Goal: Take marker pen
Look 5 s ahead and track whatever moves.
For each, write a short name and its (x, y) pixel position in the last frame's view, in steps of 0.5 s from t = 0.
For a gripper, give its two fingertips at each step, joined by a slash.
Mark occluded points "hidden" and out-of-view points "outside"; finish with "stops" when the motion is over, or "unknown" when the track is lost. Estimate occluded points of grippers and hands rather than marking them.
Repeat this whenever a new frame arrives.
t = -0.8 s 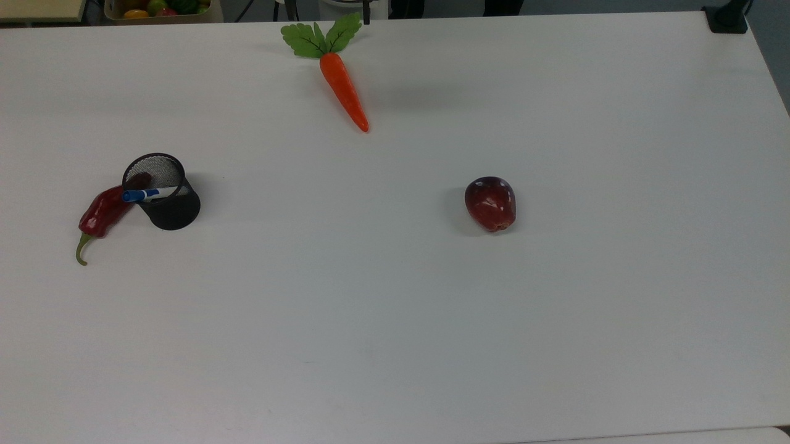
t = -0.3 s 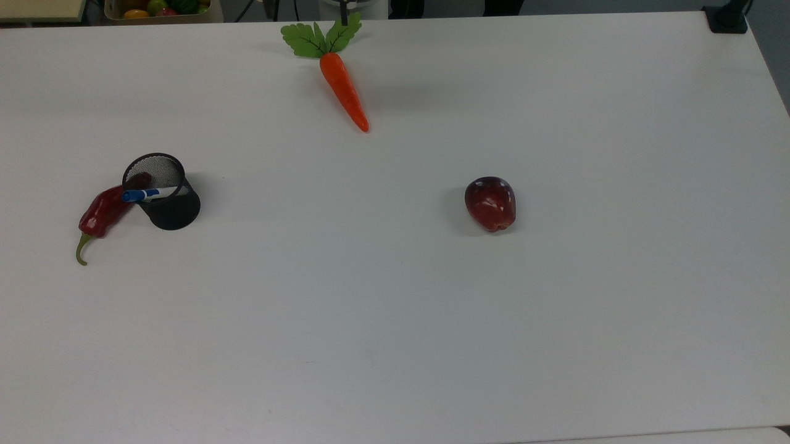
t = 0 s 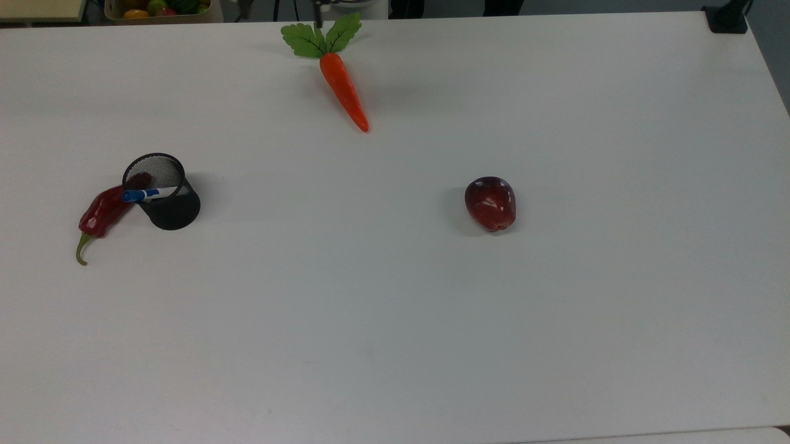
blue and white marker pen: (154, 194) (154, 194) (154, 194) (154, 194) (154, 194) (154, 194) (153, 193) (138, 183) (125, 156) (191, 147) (284, 165)
gripper: (246, 16)/(313, 23) (155, 66)/(218, 82) (106, 105)/(164, 127) (102, 153)/(154, 173) (118, 188)/(150, 201) (128, 197)/(145, 204) (130, 199)/(141, 203) (117, 192)/(127, 197) (86, 148)/(98, 153) (161, 145)/(173, 149) (307, 177)/(319, 178)

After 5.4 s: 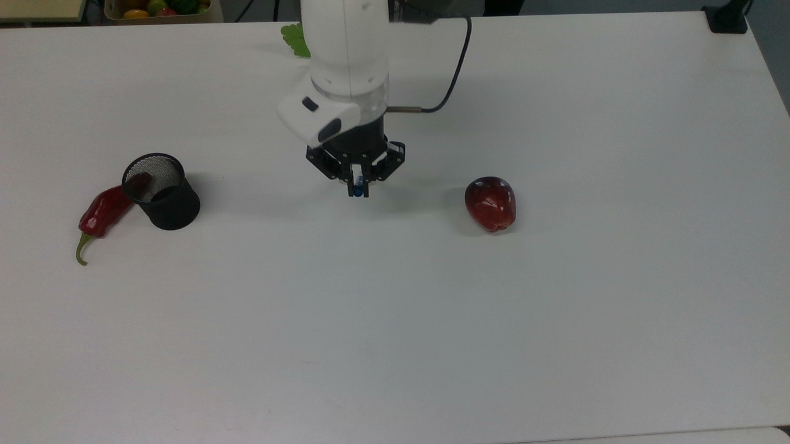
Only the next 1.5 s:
blue and white marker pen: (357, 179) (363, 193) stops
gripper: (354, 192)/(366, 192) (359, 204)/(372, 204) (337, 199)/(391, 200) (314, 113)/(377, 117)

